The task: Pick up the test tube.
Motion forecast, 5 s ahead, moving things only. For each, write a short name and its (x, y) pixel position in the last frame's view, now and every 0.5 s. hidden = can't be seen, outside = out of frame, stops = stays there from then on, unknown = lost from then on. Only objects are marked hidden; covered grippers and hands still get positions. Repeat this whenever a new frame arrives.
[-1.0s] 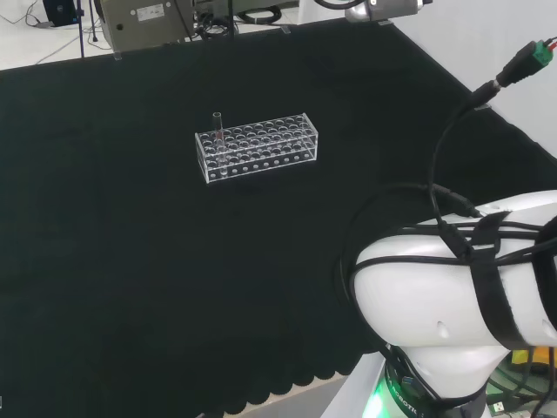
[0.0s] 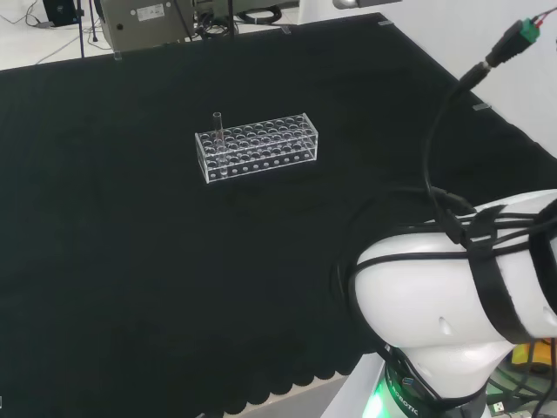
robot's hand: outside outside outside (181, 3) (177, 37) (182, 72) (195, 101) (203, 112) (204, 122) stops

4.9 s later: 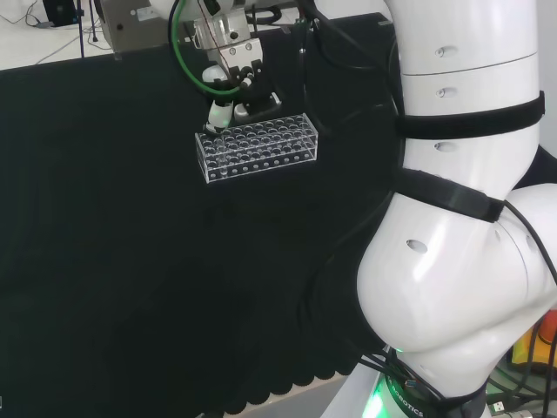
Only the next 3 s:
clear glass test tube: (220, 144) (220, 143) (219, 140) (219, 137) (220, 129) (221, 105) (219, 84)
robot's hand: (202, 124) (201, 124) (201, 122) (200, 119) (200, 111) (200, 87) (198, 64)

